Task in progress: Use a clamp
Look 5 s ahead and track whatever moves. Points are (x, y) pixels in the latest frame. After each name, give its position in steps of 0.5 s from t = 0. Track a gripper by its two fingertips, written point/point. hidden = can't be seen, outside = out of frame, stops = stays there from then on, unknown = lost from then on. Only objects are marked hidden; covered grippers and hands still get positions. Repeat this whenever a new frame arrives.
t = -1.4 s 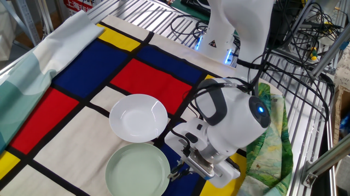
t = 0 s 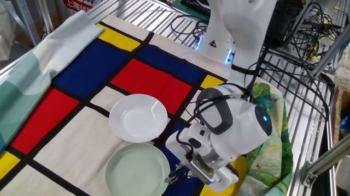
gripper: (171, 178)/(174, 180) (171, 178)/(174, 180) (171, 178)/(174, 180) (171, 178)/(174, 180) (163, 169)/(182, 189) (167, 164)/(188, 182) (174, 149)/(197, 166) (175, 147)/(198, 164) (175, 147)/(198, 164) (175, 143)/(198, 160) (184, 136)/(184, 136)

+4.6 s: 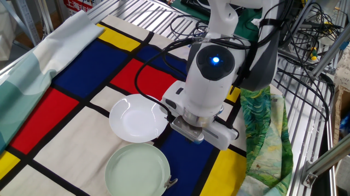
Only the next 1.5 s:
gripper: (177, 142)/(197, 156) (183, 135)/(183, 135) (171, 125)/(171, 125) (156, 113)/(156, 113)

